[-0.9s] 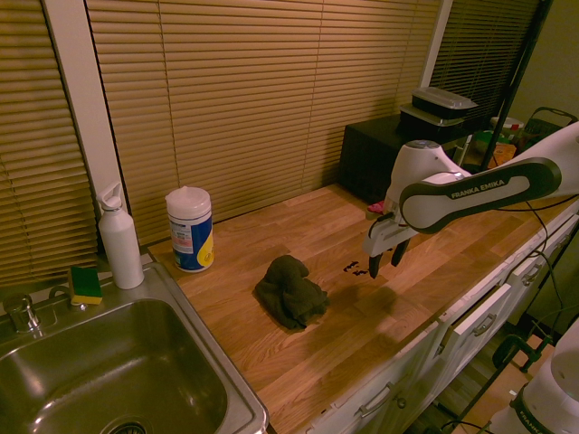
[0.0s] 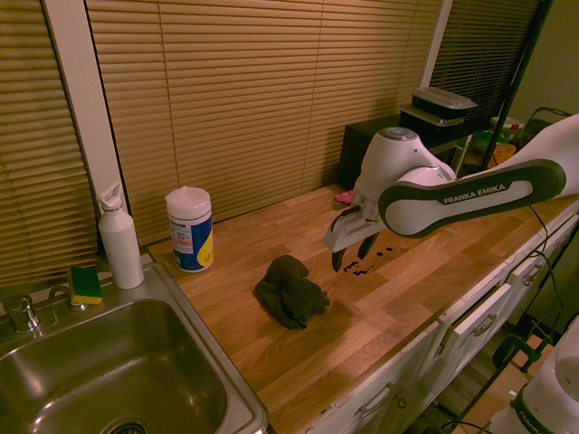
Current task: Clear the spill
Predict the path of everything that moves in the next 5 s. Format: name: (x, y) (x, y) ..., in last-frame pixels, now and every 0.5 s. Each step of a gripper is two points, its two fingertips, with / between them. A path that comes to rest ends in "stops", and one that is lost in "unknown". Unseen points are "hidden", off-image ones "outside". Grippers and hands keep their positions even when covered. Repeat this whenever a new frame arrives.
dark green cloth: (291, 292) (291, 292) (291, 292) (291, 292) (291, 292) (291, 293) (305, 288) (324, 279) (347, 269) (368, 260) (382, 254)
gripper: (361, 260)/(338, 271) (320, 268)/(296, 283) (301, 278)/(276, 294) (296, 283)/(272, 298) (293, 287)/(275, 299) (293, 287)/(283, 293) (306, 281)/(300, 284) (329, 273)/(324, 276) (353, 265)/(348, 267) (377, 258)/(372, 259) (387, 255)/(382, 256)

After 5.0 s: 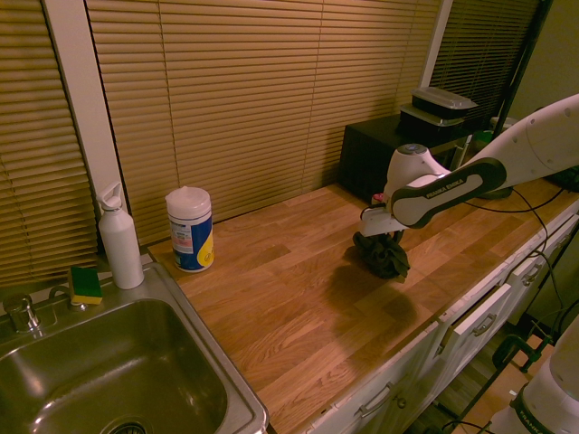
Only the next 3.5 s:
dark green cloth: (382, 254) (379, 255) (376, 256) (356, 266) (324, 282) (297, 296) (289, 299) (289, 298)
gripper: (387, 255)/(382, 256) (387, 255)/(382, 256) (386, 254)/(381, 255) (354, 267)/(348, 270) (327, 273)/(320, 276) (295, 281)/(289, 285) (291, 285)/(285, 288) (300, 270)/(284, 280)

